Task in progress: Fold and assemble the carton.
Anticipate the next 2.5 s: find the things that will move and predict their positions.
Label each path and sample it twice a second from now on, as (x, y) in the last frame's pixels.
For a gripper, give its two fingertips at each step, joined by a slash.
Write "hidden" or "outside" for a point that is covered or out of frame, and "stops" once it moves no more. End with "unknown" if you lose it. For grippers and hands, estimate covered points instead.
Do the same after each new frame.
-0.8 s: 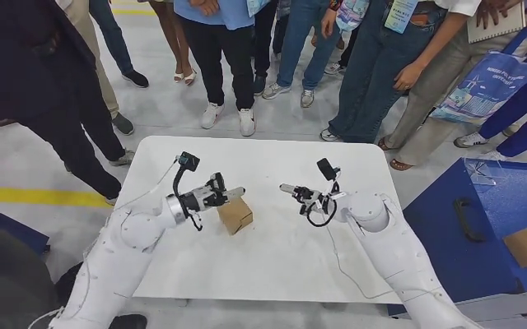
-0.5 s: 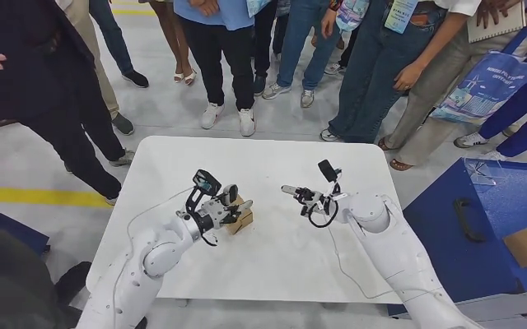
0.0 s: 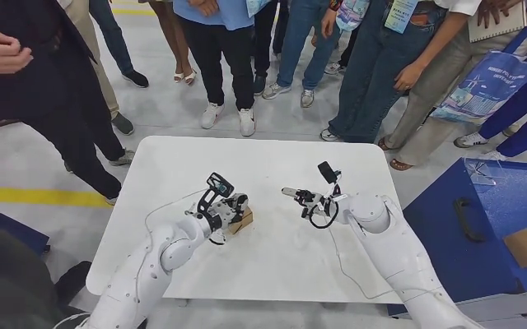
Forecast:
robot's left gripper: (249, 199)/(249, 200) (248, 200)/(248, 200) (248, 201)/(248, 201) (247, 203)/(247, 203) (210, 176)/(210, 176) (187, 171)/(220, 190)

